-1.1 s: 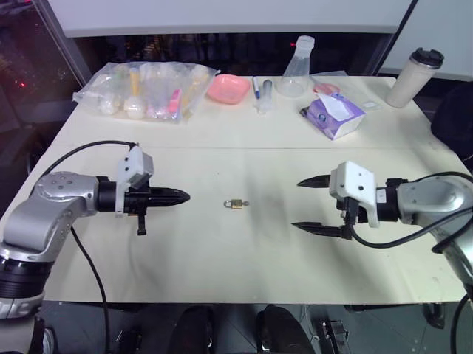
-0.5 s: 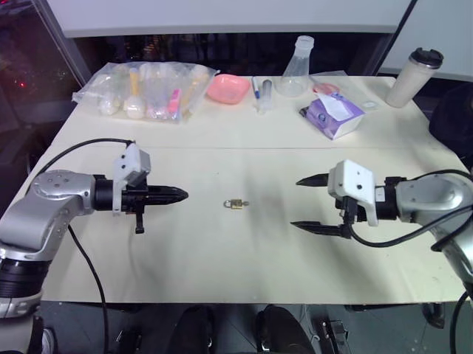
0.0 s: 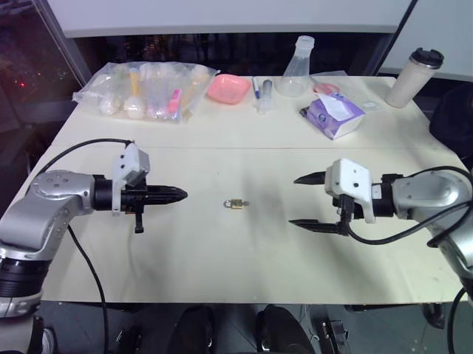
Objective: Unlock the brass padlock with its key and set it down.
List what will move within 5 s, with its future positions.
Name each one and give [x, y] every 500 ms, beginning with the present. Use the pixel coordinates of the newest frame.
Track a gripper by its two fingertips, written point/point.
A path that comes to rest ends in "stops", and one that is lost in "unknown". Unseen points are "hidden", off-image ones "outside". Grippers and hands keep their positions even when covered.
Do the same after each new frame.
brass padlock: [234, 204] [234, 204] [234, 204] [235, 205] [233, 205] [224, 187] [225, 175] [227, 175] [228, 176] [233, 178] [234, 176]
small silver key: [245, 204] [245, 204] [245, 204] [246, 204] [244, 206] [236, 188] [237, 176] [239, 176] [240, 177] [244, 180] hidden
left gripper: [188, 193]/[188, 195] [208, 187]/[210, 203] [229, 183]/[232, 212] [238, 193]/[238, 218] [241, 202]/[241, 212] [231, 184]/[231, 194] [232, 172]/[232, 183] [235, 171]/[235, 182] [236, 173]/[235, 183] [241, 173]/[240, 185] [241, 170]/[242, 183]
right gripper: [293, 181]/[288, 221] [289, 180]/[283, 219] [287, 181]/[279, 219] [287, 181]/[277, 219] [286, 177]/[275, 216] [263, 157]/[260, 194] [243, 156]/[246, 180] [236, 168]/[238, 177] [236, 175]/[237, 177] [240, 178]/[240, 180] [237, 173]/[238, 177]

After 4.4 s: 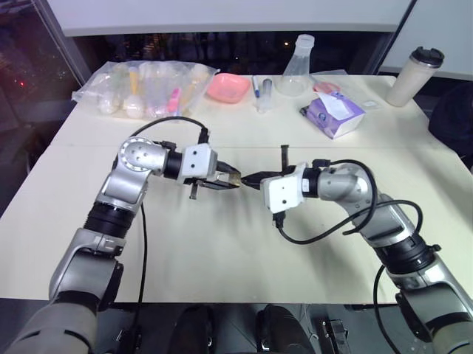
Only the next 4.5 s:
brass padlock: [233, 178] [233, 176] [234, 174] [233, 174] [232, 176] [231, 175] [231, 174] [231, 172] [234, 175] [228, 201]
small silver key: [244, 180] hidden hidden hidden hidden hidden hidden hidden hidden [241, 203]
left gripper: [241, 173]/[240, 186] [241, 171]/[242, 183] [241, 168]/[243, 181] [241, 167]/[243, 182] [228, 151]/[230, 182] [224, 167]/[225, 174] [229, 178]/[229, 180] [227, 173]/[227, 176] [191, 187]/[191, 189] [191, 174]/[191, 176]
right gripper: [241, 178]/[241, 181] [238, 174]/[238, 178] [234, 170]/[236, 175] [233, 169]/[234, 175] [233, 169]/[234, 175] [233, 169]/[234, 175] [233, 168]/[234, 174] [232, 168]/[234, 174] [236, 172]/[237, 178] [229, 194]/[233, 205]

